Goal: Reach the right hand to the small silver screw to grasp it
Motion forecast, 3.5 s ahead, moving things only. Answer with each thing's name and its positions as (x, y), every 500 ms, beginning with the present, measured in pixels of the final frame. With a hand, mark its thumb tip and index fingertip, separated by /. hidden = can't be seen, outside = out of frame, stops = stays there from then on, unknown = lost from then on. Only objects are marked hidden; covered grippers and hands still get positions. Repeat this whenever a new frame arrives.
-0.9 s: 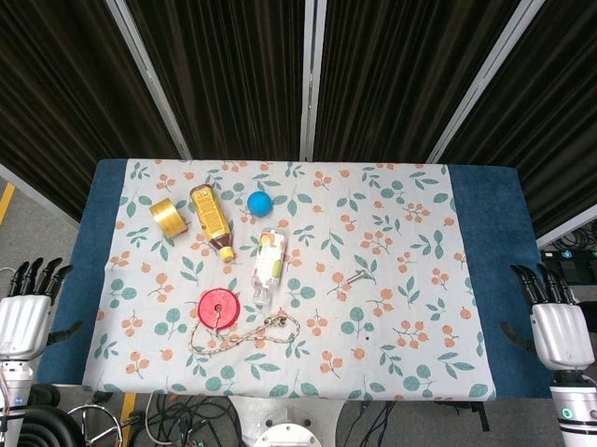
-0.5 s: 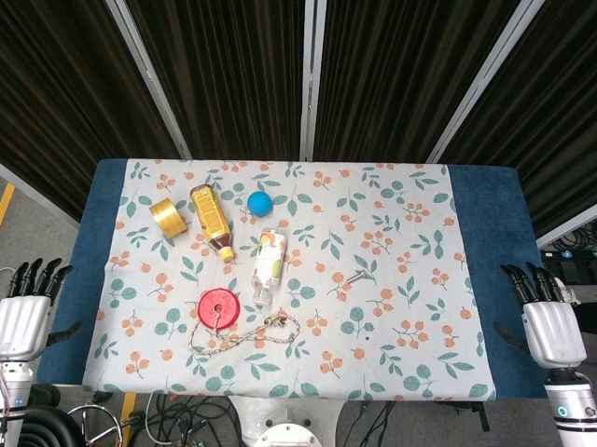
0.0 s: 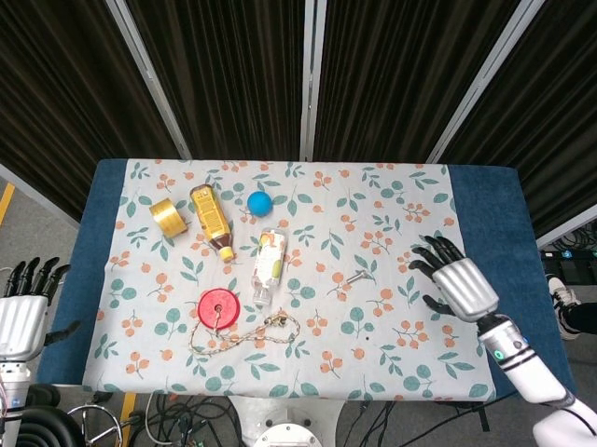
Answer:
right robot hand: (424, 297)/(409, 266) (369, 280)/(351, 257) (359, 285)/(339, 266) (356, 284)/(337, 267) (356, 277)/(349, 270) (356, 273)/(353, 267) (355, 270)/(350, 263) (368, 264)/(358, 243)

